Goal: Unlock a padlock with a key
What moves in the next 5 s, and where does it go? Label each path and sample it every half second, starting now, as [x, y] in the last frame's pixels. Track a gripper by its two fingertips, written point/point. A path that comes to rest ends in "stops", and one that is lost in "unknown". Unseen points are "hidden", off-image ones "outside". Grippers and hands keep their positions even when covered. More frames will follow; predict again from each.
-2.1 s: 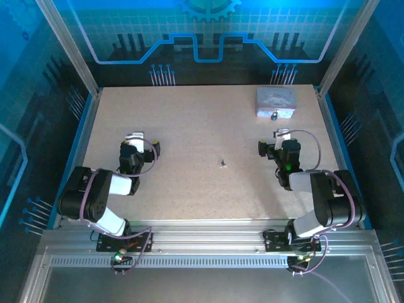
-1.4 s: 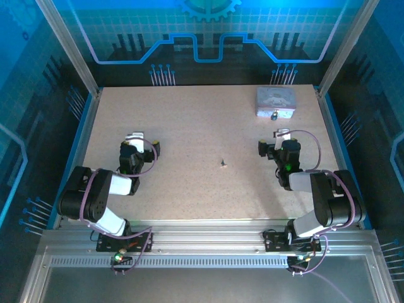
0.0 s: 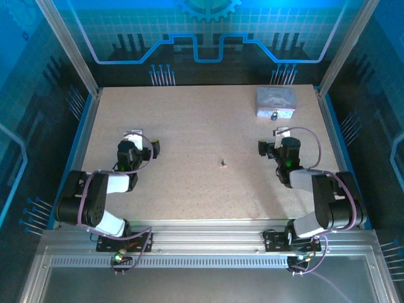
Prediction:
light blue tin box: [276, 102] [276, 102] [276, 102] [275, 102] [268, 101] [257, 101] [243, 107] [213, 116] [189, 121] [180, 123] [180, 123]
small blue padlock: [274, 116] [274, 116] [274, 116] [273, 116] [267, 115] [254, 114] [242, 121] [213, 131] [187, 136] hidden hidden
robot's left gripper: [130, 140]/[152, 141] [147, 121]/[168, 121] [214, 110]/[228, 109] [237, 104]/[248, 101] [241, 103]/[250, 99] [237, 97]/[245, 94] [226, 112]/[235, 109] [191, 127]/[199, 122] [166, 127]/[174, 121] [163, 136]/[176, 134] [189, 154]/[198, 154]
robot's right gripper: [265, 139]/[287, 139] [273, 111]/[295, 116] [277, 97]/[296, 106] [279, 96]/[296, 106] [272, 99]/[286, 107] [261, 102]/[275, 107] [250, 110]/[264, 113] [215, 123]/[230, 122] [183, 133]/[198, 133] [196, 133]/[212, 133] [223, 159]/[230, 158]

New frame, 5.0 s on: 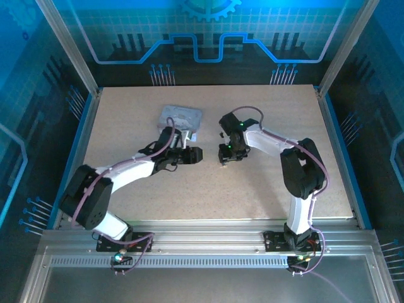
small silver keys on ring: [223, 164] [223, 164] [223, 164] [223, 164] [223, 164] [223, 164] [224, 164] [224, 165] [225, 158] [214, 141] [203, 151]
robot's left gripper: [191, 154]/[200, 154] [214, 160]/[218, 159] [215, 162]/[219, 161] [218, 161]/[221, 160] [219, 162]/[223, 161] [220, 162]/[223, 161] [223, 161]/[223, 161] [223, 161]/[223, 161] [222, 156]/[222, 156] [206, 136]/[206, 136] [199, 149]/[199, 149]
robot's right gripper: [224, 159]/[231, 159] [239, 163]/[245, 164] [237, 164]/[242, 165] [237, 164]/[242, 165] [237, 163]/[242, 164] [237, 164]/[242, 165] [238, 165]/[243, 166] [240, 163]/[245, 165] [245, 158]/[250, 159] [232, 144]/[240, 144] [213, 146]/[217, 143]

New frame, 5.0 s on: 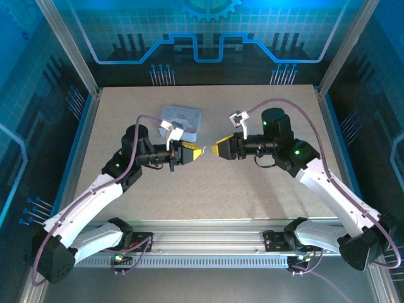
small silver keys on ring: [203, 151] [204, 158] [205, 156] [203, 157] [202, 160] [201, 157] [201, 157] [202, 156] [199, 155] [197, 154] [196, 153]
robot's right gripper: [213, 146]/[218, 143] [206, 148]/[208, 146] [205, 147]/[207, 145] [204, 149]/[204, 149] [205, 150]/[205, 150] [203, 149]/[203, 149] [203, 146]/[203, 146] [204, 145]/[204, 145] [206, 143]/[211, 140] [209, 140]/[214, 138] [207, 149]/[210, 147]

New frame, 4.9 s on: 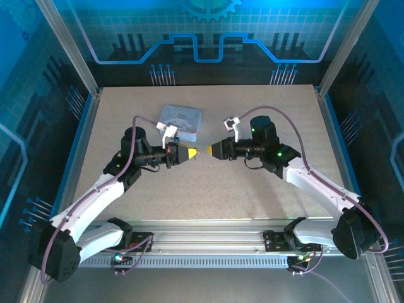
small silver keys on ring: [196, 153] [195, 151] [197, 147] [195, 145] [193, 144] [193, 146] [193, 148] [194, 142] [194, 142] [195, 145] [199, 146]
robot's left gripper: [193, 149]/[194, 149] [194, 145]/[194, 145] [194, 141]/[194, 141] [190, 137]/[190, 137] [190, 137]/[190, 137] [190, 137]/[190, 137] [191, 140]/[191, 140] [188, 144]/[192, 145] [193, 146]/[193, 146] [191, 150]/[191, 150] [188, 153]/[189, 153]
robot's right gripper: [208, 147]/[213, 145] [205, 145]/[207, 144] [203, 141]/[206, 142] [200, 144]/[202, 145] [196, 144]/[198, 145] [196, 143]/[196, 143] [197, 146]/[197, 146] [198, 143]/[198, 143] [198, 142]/[198, 142] [200, 144]/[200, 144] [203, 147]/[203, 147]

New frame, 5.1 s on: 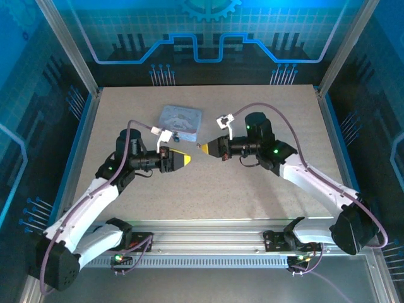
light blue tin box: [180, 123] [180, 123] [180, 123] [180, 123] [180, 123] [180, 123] [180, 123] [181, 123] [187, 128] [198, 140] [202, 143]
small blue padlock: [176, 138] [176, 138] [176, 138] [176, 138] [176, 138] [176, 138] [176, 138] [177, 138] [183, 143] [197, 156] [200, 159]
small silver keys on ring: [199, 146] [195, 165] [200, 174] [199, 173] [199, 174] [194, 161] [169, 135] hidden hidden hidden hidden
robot's left gripper: [184, 154]/[189, 157] [182, 150]/[187, 158] [194, 162]/[196, 169] [196, 167]/[196, 171] [197, 171]/[197, 171] [191, 163]/[191, 163] [156, 127]/[156, 127] [151, 113]/[151, 113] [163, 125]/[163, 125] [174, 146]/[174, 146] [164, 153]/[164, 153]
robot's right gripper: [204, 146]/[204, 146] [203, 160]/[203, 160] [204, 169]/[204, 169] [203, 171]/[203, 171] [203, 171]/[203, 171] [203, 153]/[211, 145] [209, 135]/[220, 136] [194, 122]/[206, 124] [197, 126]/[207, 128] [216, 142]/[229, 143] [205, 163]/[218, 162]

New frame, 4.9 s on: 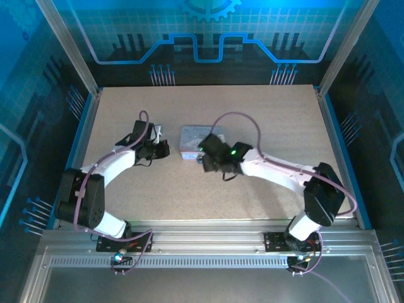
small silver keys on ring: hidden [169, 155] [170, 160] [171, 159] [172, 160] [181, 169] [184, 169] [186, 169] [188, 166] stops
robot's left gripper: [165, 151]/[165, 151] [164, 158]/[164, 158] [166, 160]/[166, 160] [166, 159]/[166, 159] [167, 161]/[167, 161] [177, 170]/[177, 170] [180, 168]/[180, 168] [182, 168]/[182, 168] [186, 166]/[186, 166] [187, 164]/[187, 164] [186, 162]/[186, 162]
robot's right gripper: [209, 160]/[222, 158] [195, 164]/[207, 165] [196, 158]/[206, 159] [199, 158]/[207, 159] [200, 156]/[204, 156] [197, 153]/[201, 153] [192, 157]/[196, 158] stops

